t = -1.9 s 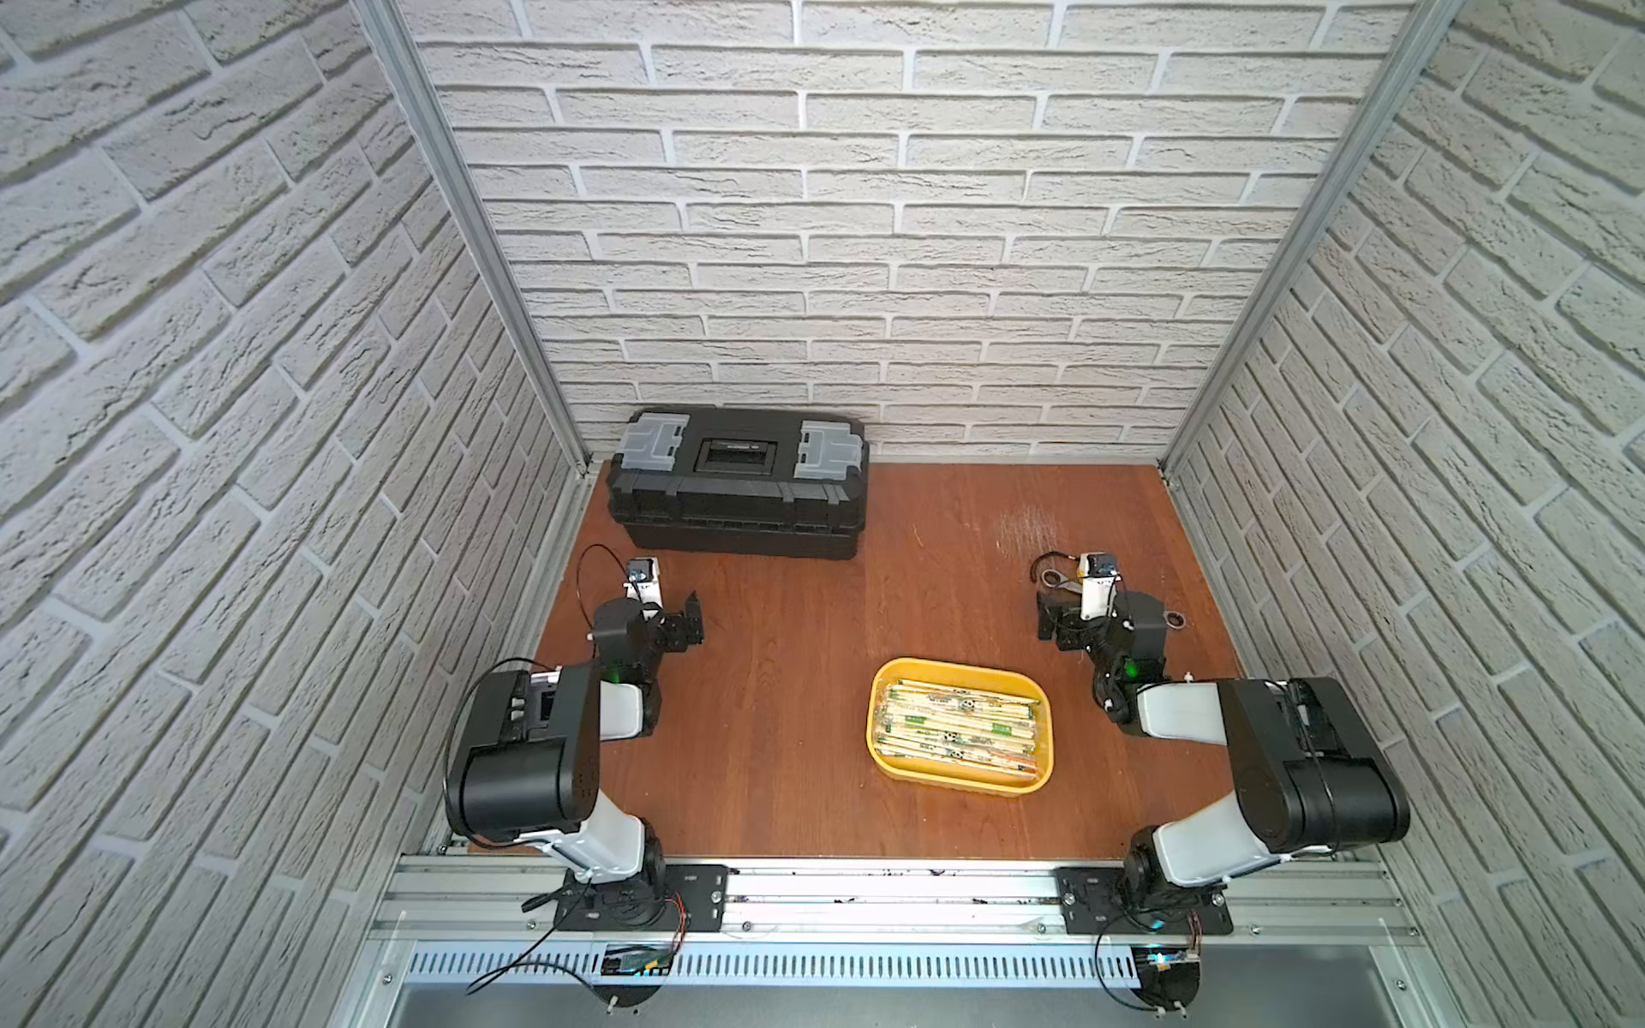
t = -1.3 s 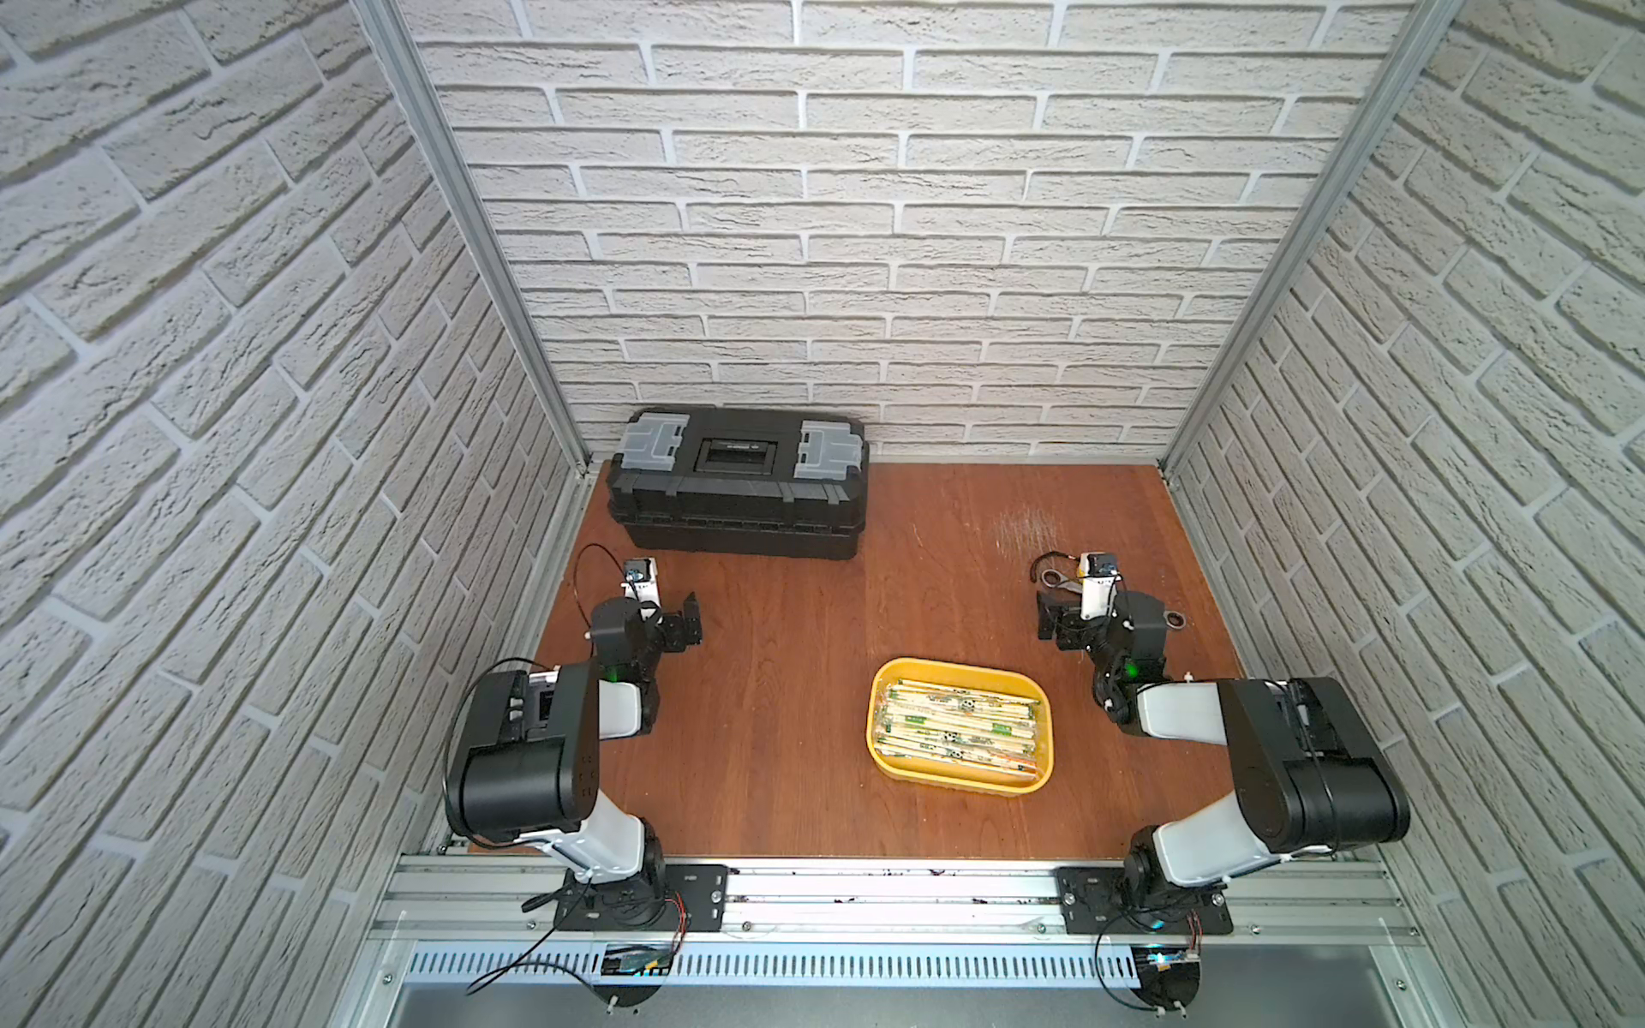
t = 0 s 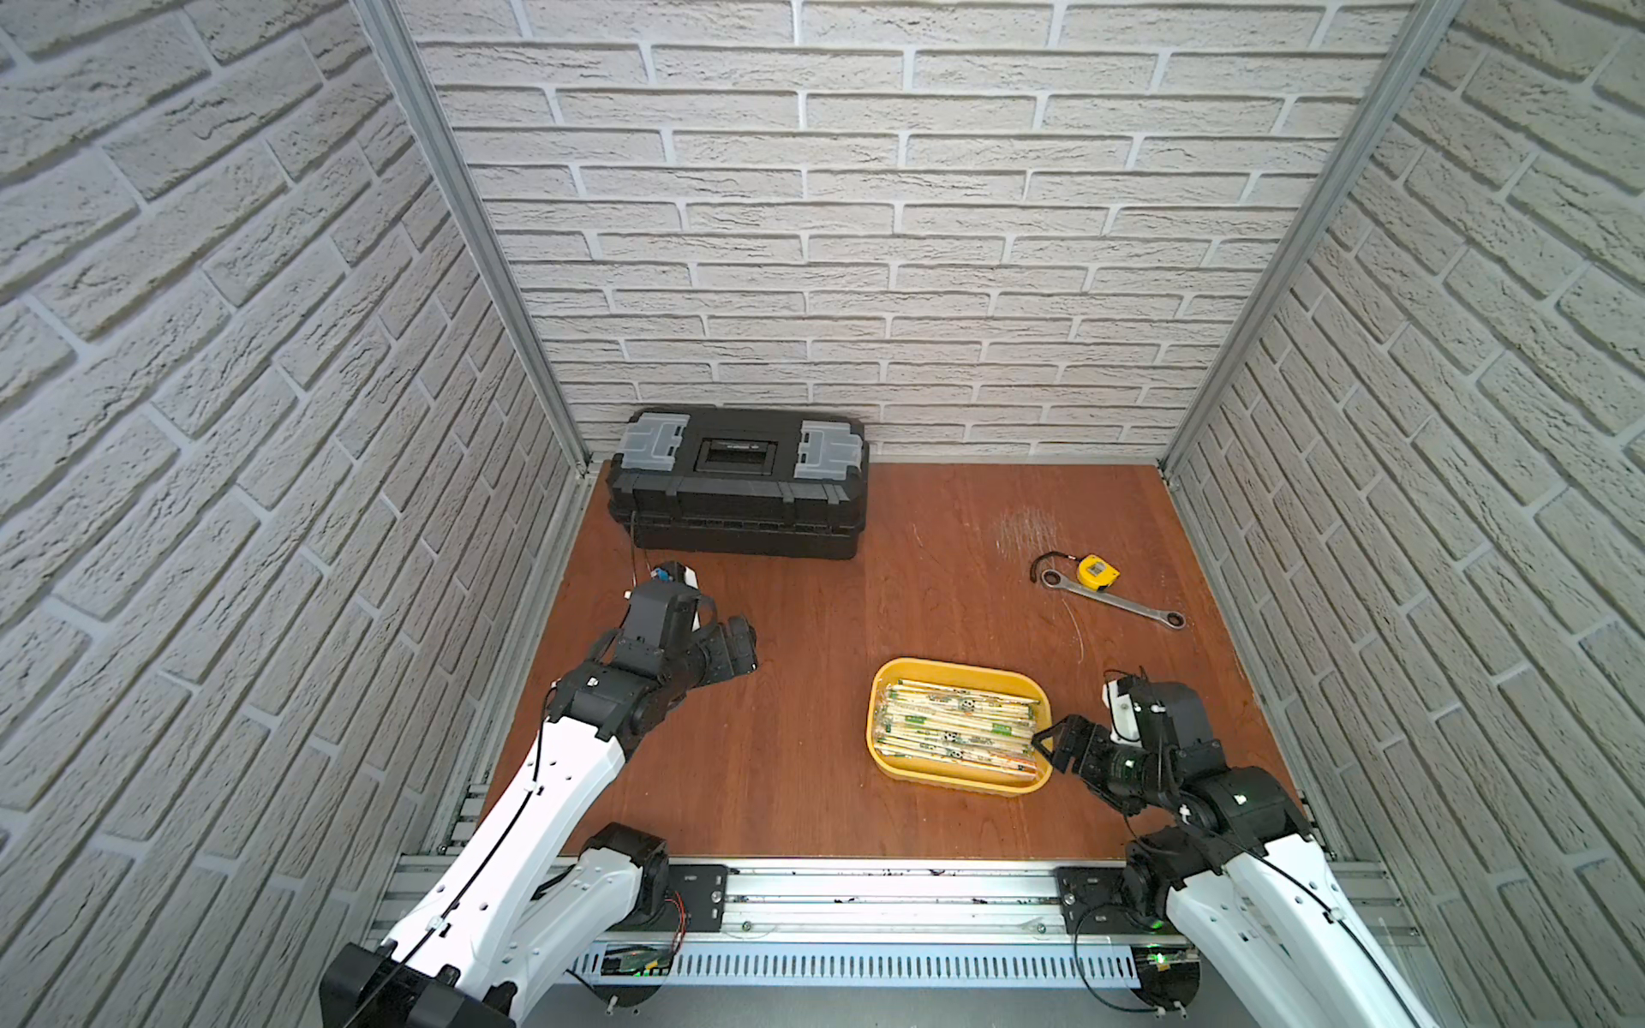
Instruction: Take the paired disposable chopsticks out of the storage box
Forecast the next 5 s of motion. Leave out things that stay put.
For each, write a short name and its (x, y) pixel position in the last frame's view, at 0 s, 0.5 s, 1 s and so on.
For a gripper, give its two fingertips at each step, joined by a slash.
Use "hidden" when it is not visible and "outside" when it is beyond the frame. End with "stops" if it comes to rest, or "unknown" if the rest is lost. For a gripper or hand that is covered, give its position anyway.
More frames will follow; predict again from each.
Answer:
yellow storage box: (959, 725) (847, 686) (816, 674) (808, 671) (807, 674) (823, 682) (840, 683) stops
wrapped chopstick pair: (961, 714) (856, 680) (826, 670) (819, 668) (817, 672) (834, 681) (855, 685) stops
wrapped chopstick pair: (959, 722) (852, 686) (821, 675) (814, 673) (812, 677) (829, 684) (847, 686) stops
red-printed wrapped chopstick pair: (954, 745) (836, 700) (803, 688) (796, 686) (792, 690) (805, 693) (822, 692) stops
green-printed wrapped chopstick pair: (959, 727) (849, 689) (818, 678) (811, 676) (810, 680) (826, 687) (844, 688) stops
robot's left gripper: (691, 652)/(753, 636) (709, 666)/(772, 650) (689, 671)/(752, 646) (676, 666)/(729, 630) (715, 657)/(763, 621) (763, 628)/(812, 599) (779, 608)/(831, 585) (704, 626)/(760, 599) (688, 661)/(746, 633) stops
robot's right gripper: (1033, 741)/(1076, 771) (885, 734)/(938, 738) (882, 693)/(937, 696) (872, 620)/(918, 633) (834, 645)/(874, 659) (856, 690)/(898, 702) (913, 669)/(965, 677) (890, 656)/(917, 651) (864, 679)/(885, 671) (869, 682)/(886, 675) (874, 690)/(889, 684)

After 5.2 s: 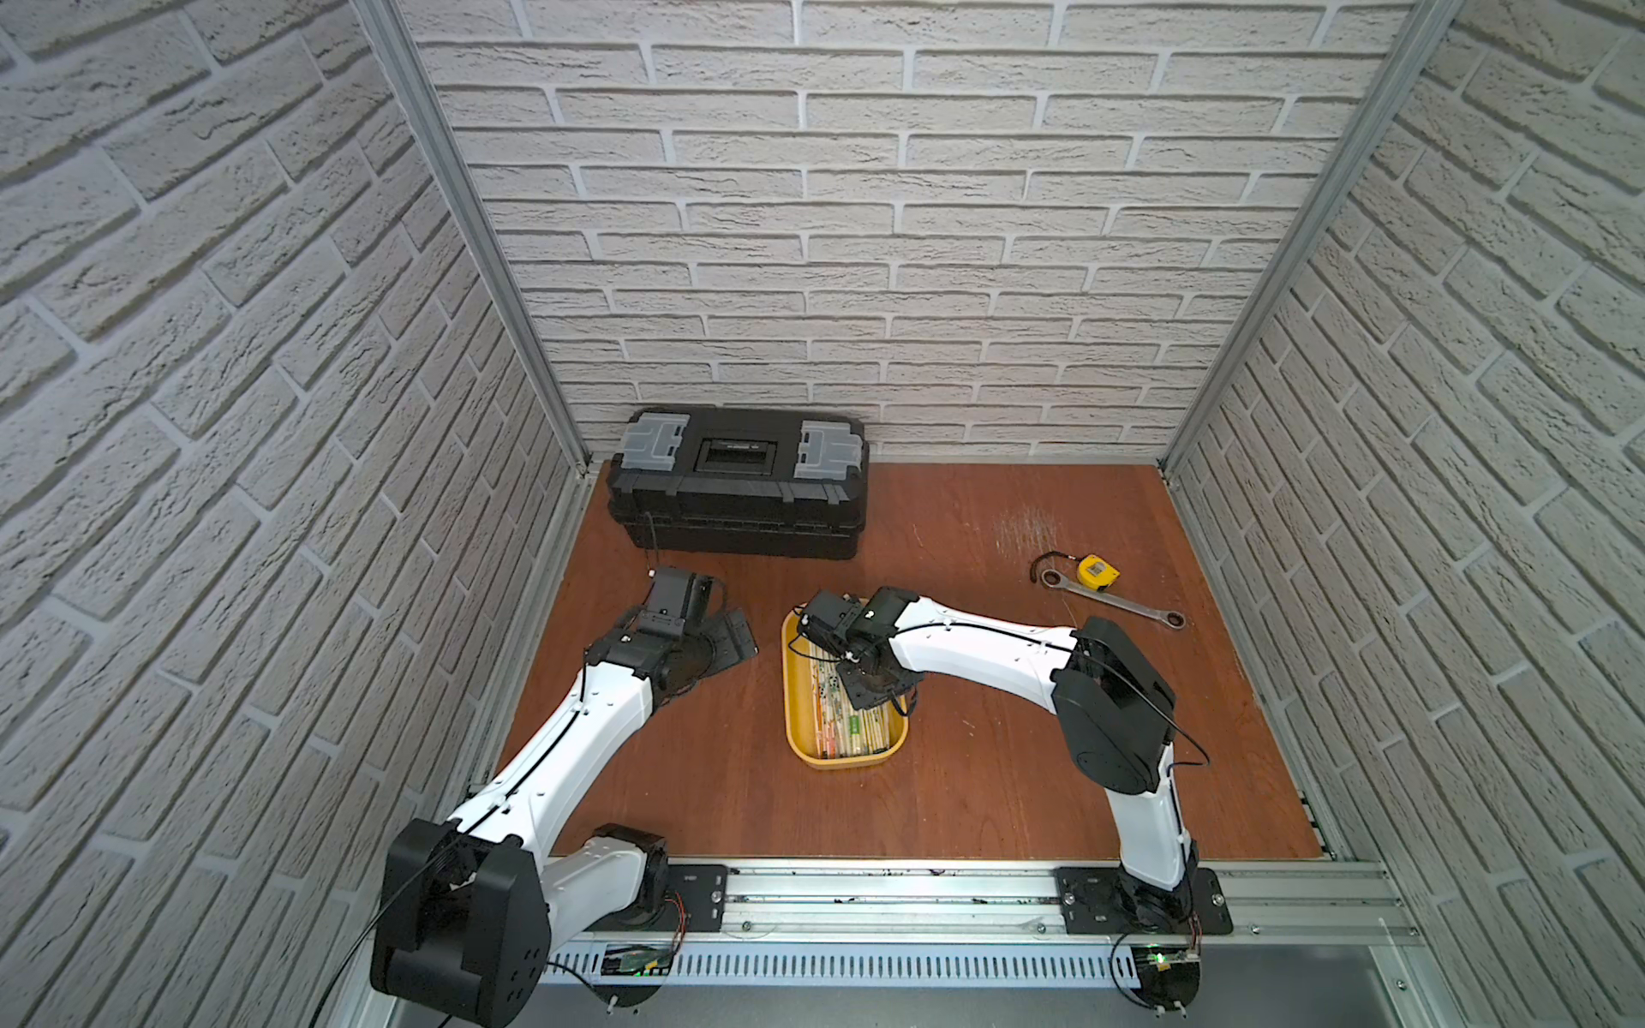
wrapped chopstick pair: (859, 686) (861, 689) (895, 679) (929, 670) (983, 684) (1031, 701) (1031, 712) stops
robot's left gripper: (689, 664)/(747, 636) (690, 662)/(748, 635) (692, 661)/(750, 635) (697, 657)/(755, 632) (705, 643)/(763, 620) (722, 642)/(780, 621) (732, 640)/(789, 620) (735, 645)/(792, 626) (733, 649)/(790, 627) (766, 644)/(820, 623) (795, 643)/(850, 626)
robot's right gripper: (876, 691)/(889, 685) (879, 691)/(885, 688) (880, 675)/(884, 674) (905, 648)/(910, 647) (1006, 670)/(1010, 669) (1024, 689)/(1028, 689) (1024, 697)/(1027, 697) (1016, 700)/(1036, 698) (990, 690)/(1015, 690) (925, 694)/(949, 693) (916, 709)/(940, 708)

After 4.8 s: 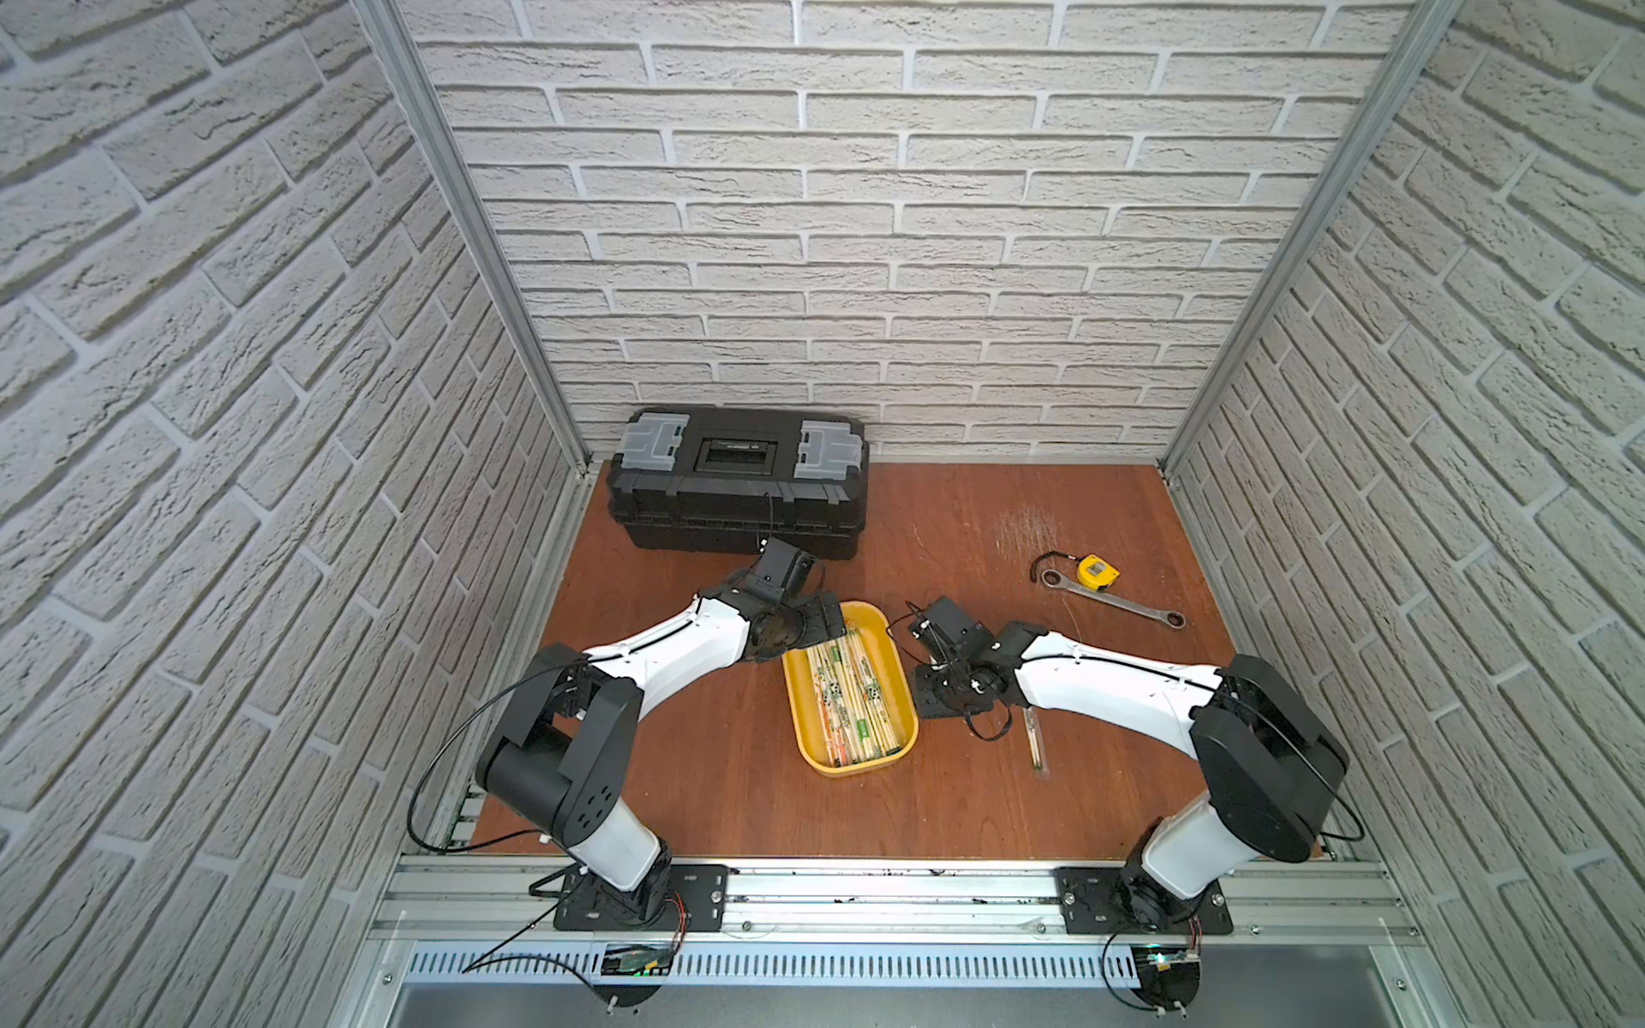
robot's left gripper: (788, 641)/(843, 622) (794, 644)/(849, 628) (757, 622)/(814, 605) (717, 624)/(777, 603) (704, 633)/(763, 610) (695, 651)/(753, 626) stops
robot's right gripper: (914, 703)/(938, 701) (922, 708)/(947, 706) (967, 671)/(1030, 666) (976, 633)/(1047, 619) (893, 635)/(953, 623) (853, 677)/(885, 668) (860, 682)/(881, 676) (868, 688)/(883, 683) (872, 689)/(882, 686) (875, 681)/(882, 679) (875, 671)/(879, 670)

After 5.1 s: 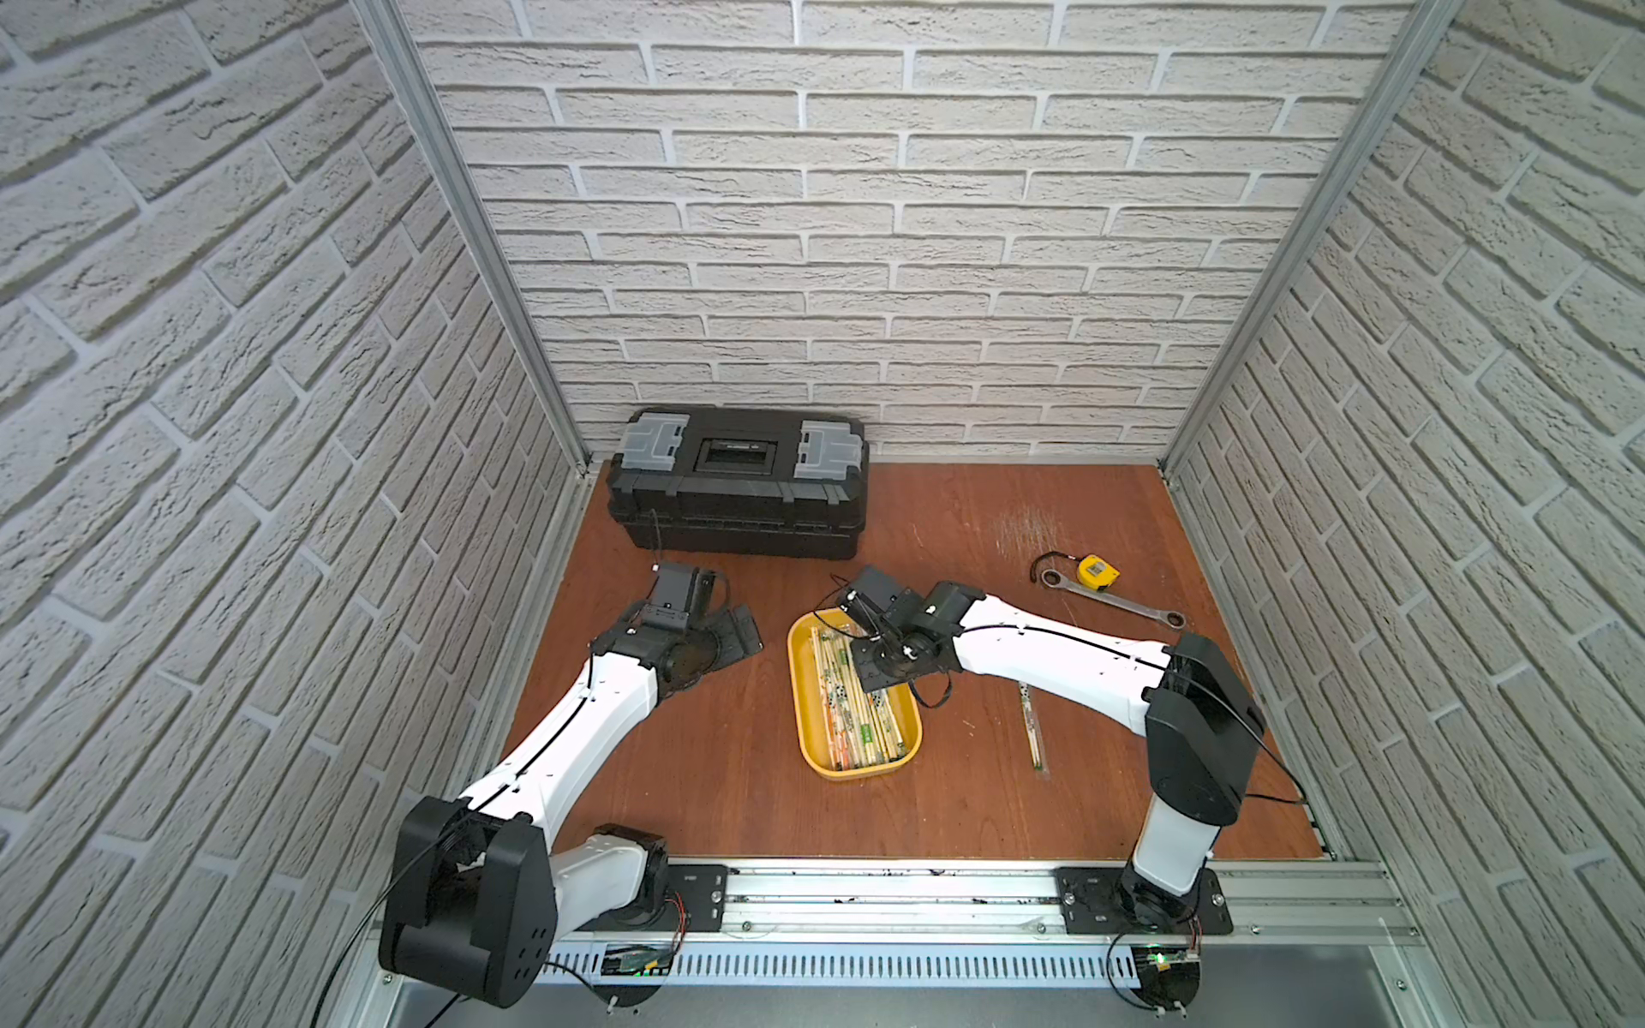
wrapped chopstick pair: (874, 678) (933, 645) (1002, 712) (1018, 714) stops
robot's right gripper: (875, 667)/(878, 666) (929, 629)/(932, 629) (996, 687)/(999, 687) (1009, 689)/(1013, 688) (1001, 690)/(1026, 687) (981, 657)/(1010, 656) (893, 648)/(918, 646) (823, 686)/(845, 681) (815, 695)/(832, 690) stops

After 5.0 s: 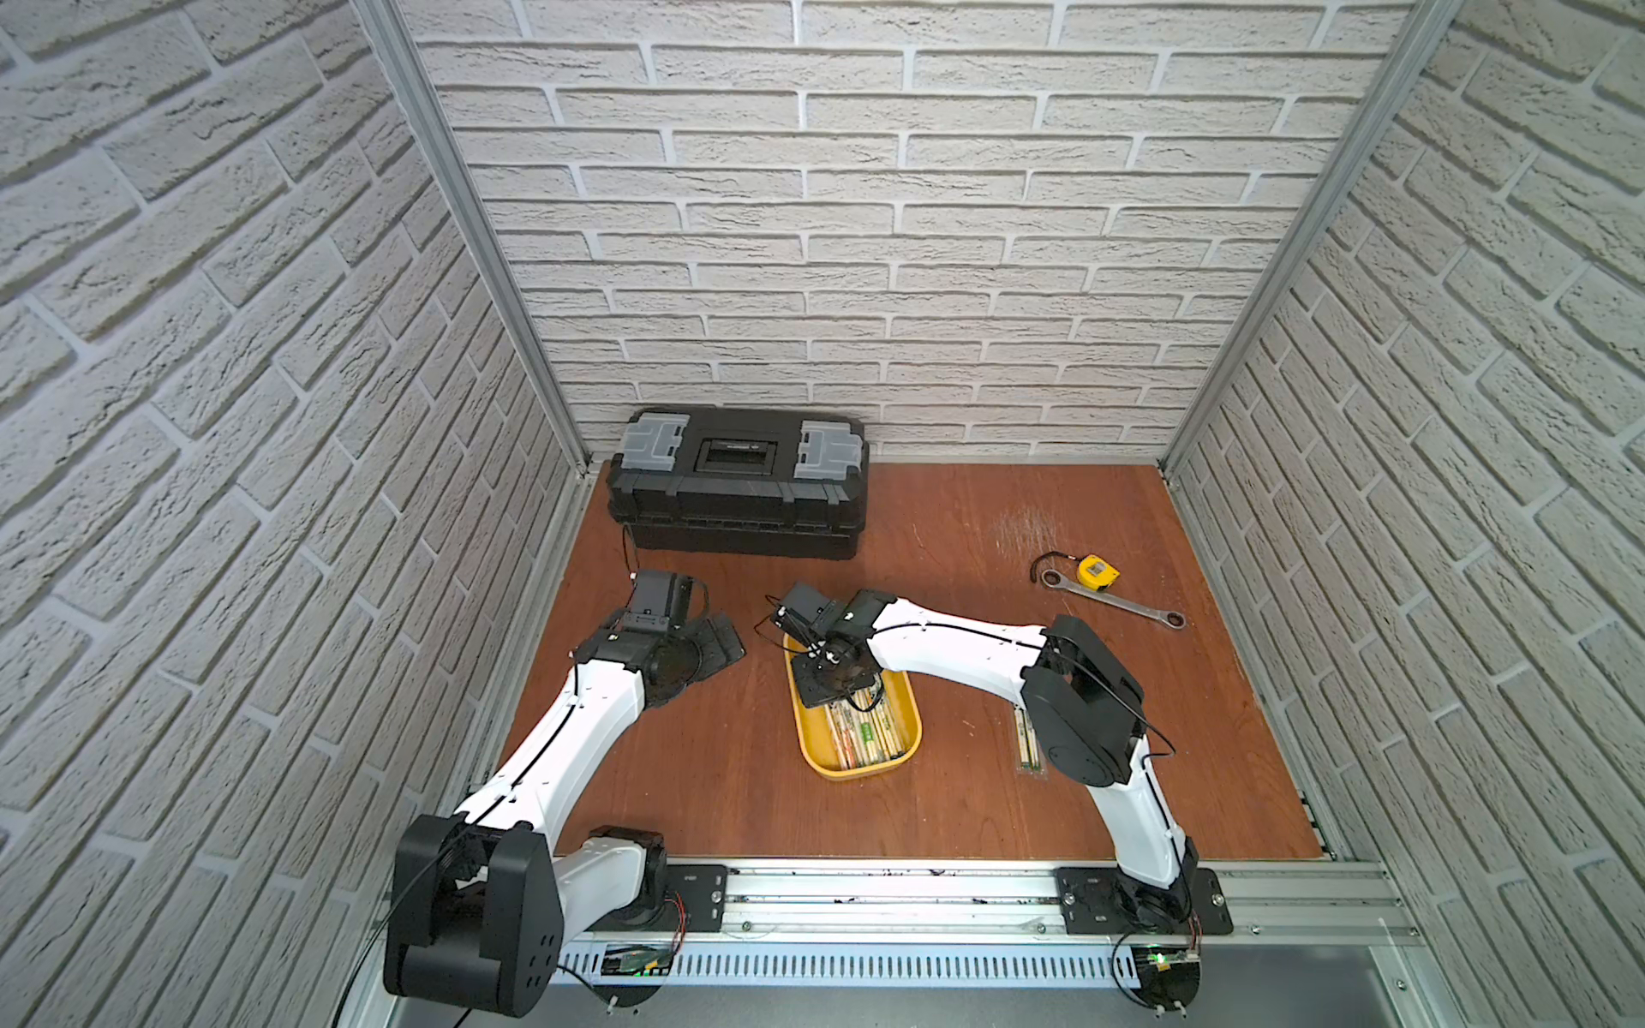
red-printed wrapped chopstick pair: (830, 699) (835, 668) (928, 653) (982, 696) (993, 711) (1005, 717) stops
robot's left gripper: (681, 676)/(737, 643) (683, 676)/(739, 644) (695, 678)/(751, 649) (710, 682)/(768, 656) (707, 680)/(766, 655) (705, 686)/(766, 661) (710, 676)/(770, 652) (713, 667)/(773, 644) (718, 659)/(777, 638) (716, 654)/(774, 631) (707, 648)/(763, 622)
robot's right gripper: (816, 693)/(822, 692) (825, 652)/(830, 651) (919, 632)/(923, 631) (973, 667)/(978, 666) (984, 684)/(989, 683) (997, 684)/(1001, 684) (991, 682)/(1010, 679) (964, 671)/(986, 670) (928, 695)/(949, 692) (927, 694)/(950, 691) (893, 654)/(929, 651)

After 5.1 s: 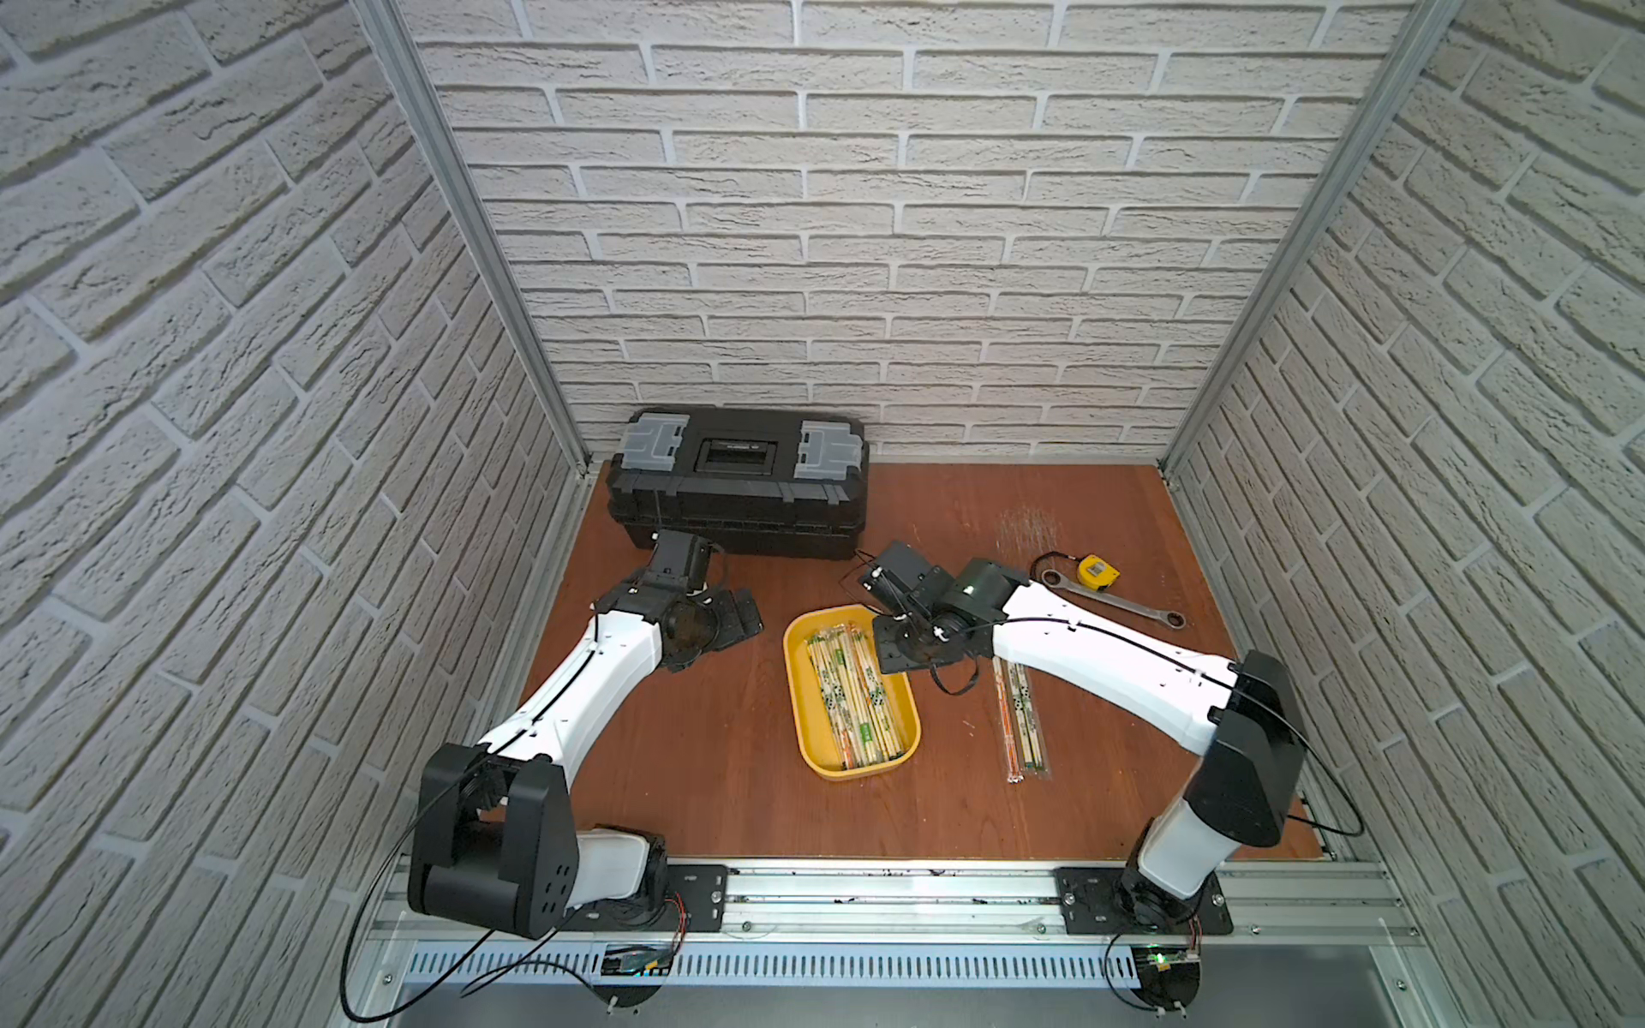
green-printed wrapped chopstick pair: (859, 696) (859, 696) (859, 696) (859, 696) (859, 690) (890, 662) (952, 667) (982, 702) (988, 710) stops
robot's right gripper: (880, 653)/(913, 650) (843, 668)/(862, 665) (843, 678)/(860, 675) (848, 680)/(859, 678) (849, 674)/(854, 673) (863, 630)/(867, 630) (952, 645)/(957, 645) (971, 671)/(975, 670) (976, 684)/(981, 683) (985, 683)/(989, 682) (974, 679)/(1001, 676)

